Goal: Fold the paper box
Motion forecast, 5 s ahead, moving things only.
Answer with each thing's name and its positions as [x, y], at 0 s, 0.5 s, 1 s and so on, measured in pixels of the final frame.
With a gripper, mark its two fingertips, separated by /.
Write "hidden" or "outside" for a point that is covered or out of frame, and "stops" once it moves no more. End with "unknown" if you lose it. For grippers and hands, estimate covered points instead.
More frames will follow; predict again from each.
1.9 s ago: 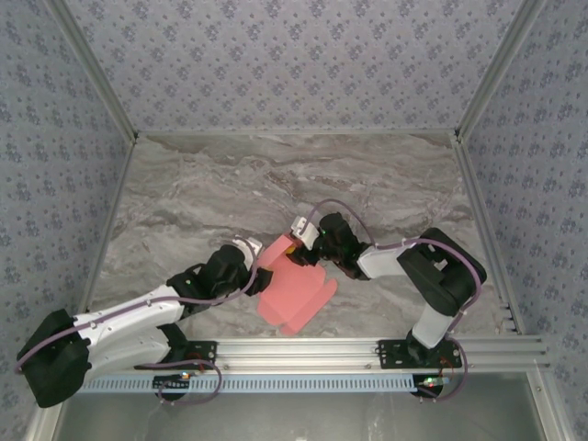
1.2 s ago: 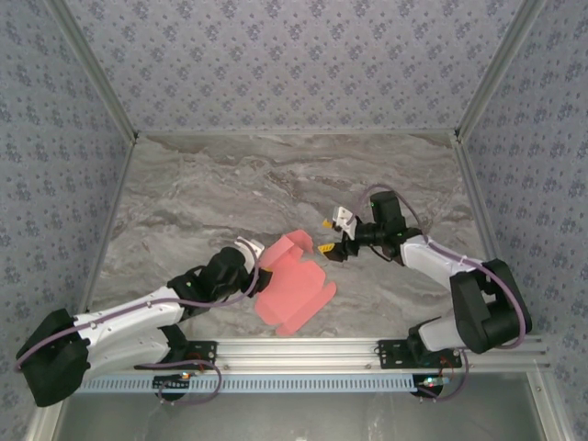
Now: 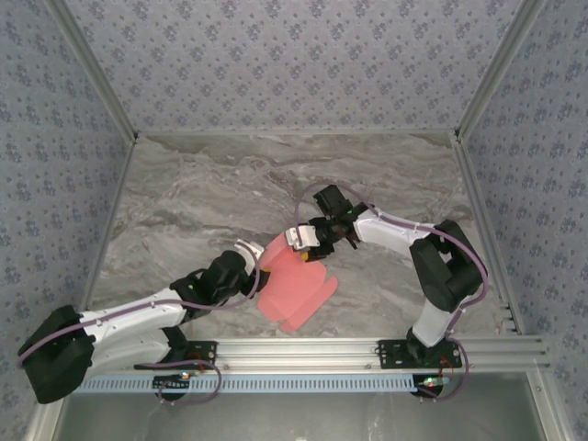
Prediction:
pink paper box: [295, 278] [295, 276] [293, 272] [295, 271] [293, 269] [291, 270] [304, 267] [308, 267] [312, 267] stops
robot's left gripper: [255, 263]/[266, 270] [254, 262]/[265, 268] [252, 260]/[263, 266] [255, 260]/[266, 265] [254, 257]/[266, 262] [254, 254]/[274, 265] [265, 260]/[276, 268] [270, 258]/[280, 266] [270, 259]/[280, 267] [274, 260]/[283, 267] [275, 262]/[284, 269]
robot's right gripper: [303, 255]/[298, 239] [295, 246]/[294, 235] [287, 243]/[290, 233] [279, 237]/[282, 230] [280, 229]/[282, 226] [288, 230]/[290, 228] [296, 233]/[304, 226] [304, 238]/[314, 229] [308, 243]/[316, 235] [309, 236]/[314, 230] [310, 233]/[312, 231]

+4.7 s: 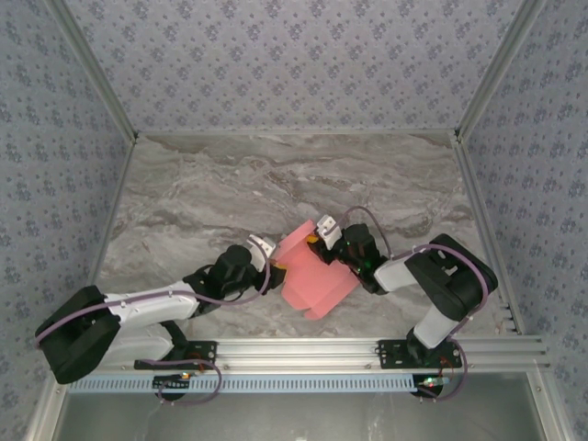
robot's left gripper: [276, 261]/[285, 268] [275, 260]/[285, 266] [276, 256]/[286, 262] [274, 258]/[284, 265] [272, 257]/[282, 263] [273, 257]/[283, 263] [274, 259]/[284, 264] [275, 256]/[285, 261] [274, 257]/[284, 262] [270, 245]/[279, 253] [280, 250]/[286, 261]
robot's right gripper: [307, 236]/[313, 231] [309, 230]/[311, 229] [310, 227]/[313, 225] [305, 234]/[314, 226] [306, 241]/[316, 227] [312, 233]/[321, 222] [307, 223]/[315, 215] [308, 217]/[312, 215] [307, 220]/[319, 211] [318, 246]/[325, 228] [338, 240]/[340, 217]

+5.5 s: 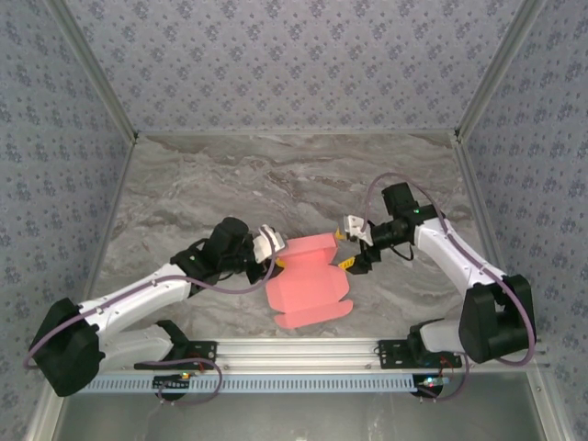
pink paper box: [308, 279] [310, 286] [311, 288] [310, 285] [311, 287] [313, 277] [311, 262] [307, 238] [310, 231] [319, 235] [322, 242]
robot's left gripper: [278, 252]/[283, 263] [282, 258]/[286, 270] [282, 259]/[286, 271] [278, 255]/[283, 266] [281, 256]/[285, 268] [281, 254]/[286, 266] [275, 245]/[283, 252] [271, 234]/[282, 236] [273, 231]/[283, 231] [265, 231]/[285, 231] [245, 229]/[266, 228]
robot's right gripper: [339, 266]/[336, 239] [332, 269]/[328, 248] [329, 263]/[328, 249] [331, 271]/[327, 247] [330, 271]/[327, 255] [329, 272]/[326, 243] [339, 236]/[357, 206] [363, 206]/[384, 223] [341, 236]/[347, 245] [348, 222]/[349, 223] [333, 220]/[334, 219]

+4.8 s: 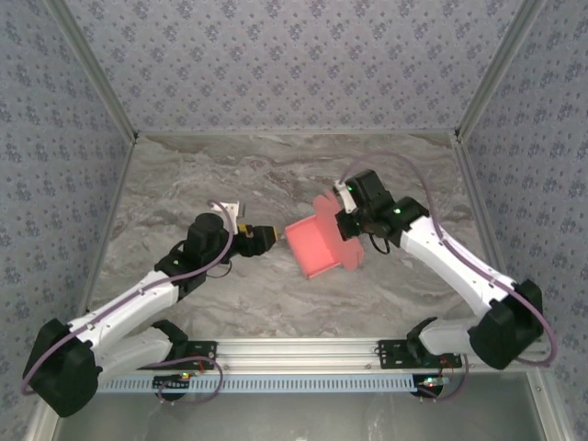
pink paper box: [324, 238] [318, 247] [315, 249] [315, 247] [315, 245] [314, 244] [311, 243] [305, 241] [306, 244] [311, 250] [316, 253]
robot's left gripper: [252, 228]/[274, 229] [250, 244]/[269, 247] [260, 236]/[278, 251] [270, 223]/[286, 237] [278, 224]/[286, 231] [281, 227]/[285, 231] [278, 228]/[282, 230] [275, 227]/[277, 228] [279, 228]/[282, 229] [286, 233]/[291, 233] [290, 238]/[294, 238]
robot's right gripper: [343, 220]/[344, 220] [319, 228]/[320, 227] [312, 233]/[320, 200] [353, 227]/[380, 216] [344, 235]/[368, 225] [334, 232]/[350, 223] [334, 230]/[346, 224] [323, 231]/[330, 229] [325, 234]/[332, 232] [334, 241]/[341, 240] [337, 244]/[343, 243]

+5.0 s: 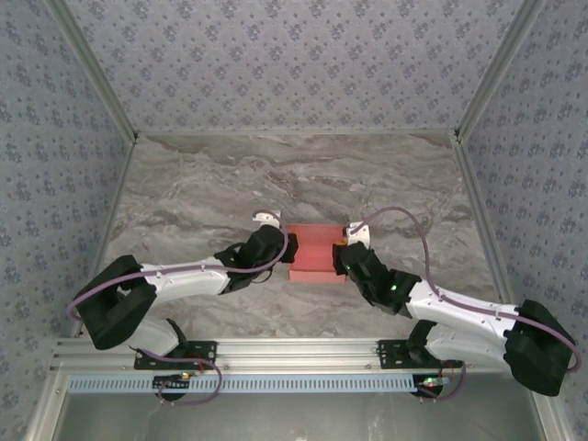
pink paper box: [316, 253] [322, 258] [305, 219] [301, 216] [304, 224] [304, 225] [303, 228] [299, 233] [294, 236] [293, 238] [290, 241]
robot's left gripper: [290, 238]/[294, 238] [292, 243]/[296, 244] [264, 216]/[266, 217] [274, 217]/[275, 218] [272, 213]/[276, 221] [237, 197]/[262, 205] [237, 214]/[250, 192] [260, 228]/[270, 207] [248, 230]/[260, 201] [236, 217]/[253, 195] [257, 224]/[269, 204]
robot's right gripper: [337, 244]/[343, 243] [339, 247]/[348, 246] [324, 238]/[347, 237] [368, 201]/[390, 214] [356, 187]/[367, 210] [333, 172]/[347, 195] [318, 183]/[333, 204] [311, 194]/[326, 216] [310, 201]/[325, 223] [310, 206]/[326, 228] [300, 213]/[317, 235]

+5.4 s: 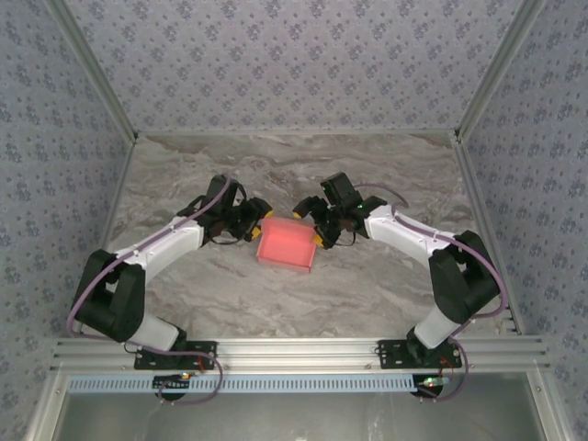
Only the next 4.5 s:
pink paper box: [288, 243] [291, 253] [294, 257] [294, 257] [291, 258] [283, 255] [276, 253] [280, 252] [287, 251] [291, 249]
robot's left gripper: [262, 228]/[271, 214] [261, 236]/[266, 229] [270, 238]/[273, 232] [267, 257]/[271, 252] [259, 258]/[269, 247] [235, 270]/[251, 258] [242, 254]/[251, 249] [247, 251]/[254, 248] [260, 249]/[262, 248] [264, 249]/[266, 248]
robot's right gripper: [296, 216]/[313, 238] [300, 229]/[319, 246] [304, 234]/[324, 250] [306, 233]/[325, 249] [309, 234]/[332, 246] [312, 243]/[339, 248] [298, 246]/[322, 245] [309, 252]/[333, 239] [307, 278]/[319, 247] [319, 266]/[329, 233]

